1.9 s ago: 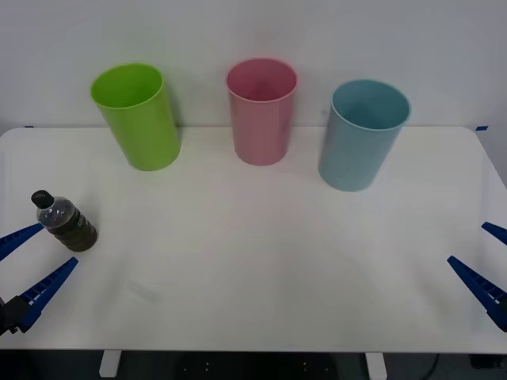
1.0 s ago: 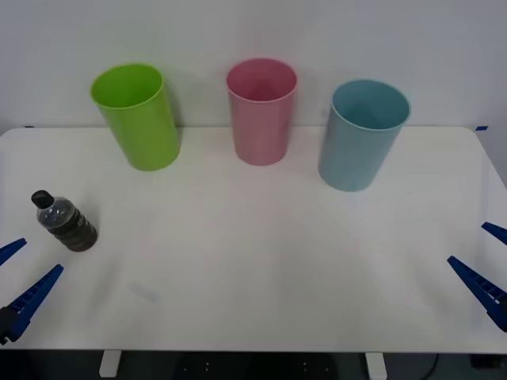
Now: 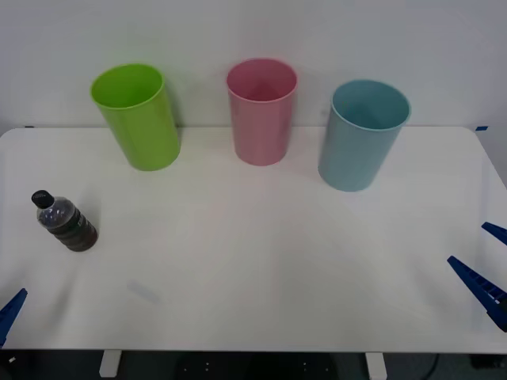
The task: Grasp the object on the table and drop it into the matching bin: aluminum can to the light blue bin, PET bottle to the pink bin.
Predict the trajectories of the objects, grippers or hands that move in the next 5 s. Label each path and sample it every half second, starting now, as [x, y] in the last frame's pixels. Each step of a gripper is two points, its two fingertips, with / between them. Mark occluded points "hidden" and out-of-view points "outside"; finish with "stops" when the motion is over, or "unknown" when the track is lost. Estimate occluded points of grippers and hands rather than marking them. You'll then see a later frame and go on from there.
plastic bottle with black cap: [67, 222] [67, 222] [67, 222] [67, 222] [67, 222] [67, 222] [68, 222] [67, 219] [71, 197] [85, 164] [105, 125]
robot's left gripper: [20, 291]/outside [46, 281]/outside [65, 257]/[22, 255] [75, 240]/[33, 237] [88, 225]/[47, 222] [96, 217]/[56, 215] [85, 218]/[70, 217] [80, 217]/[71, 216] [83, 192]/[73, 191] [100, 159]/[91, 158] [123, 119]/[115, 119]

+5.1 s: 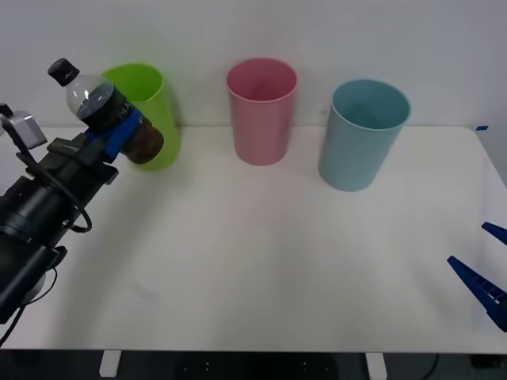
plastic bottle with black cap: [110, 114] [160, 73] [210, 40] [245, 22] [257, 14] [261, 40] [268, 96] hidden hidden hidden hidden
robot's left gripper: [130, 107]/[122, 107] [172, 63]/[164, 63] [224, 34]/[215, 34] [260, 17]/[250, 16] [266, 15]/[255, 14] [281, 14]/[241, 12] [275, 19]/[230, 20] [238, 41]/[197, 42] [175, 84]/[136, 78] [108, 135]/[65, 117] [58, 187]/[16, 162]

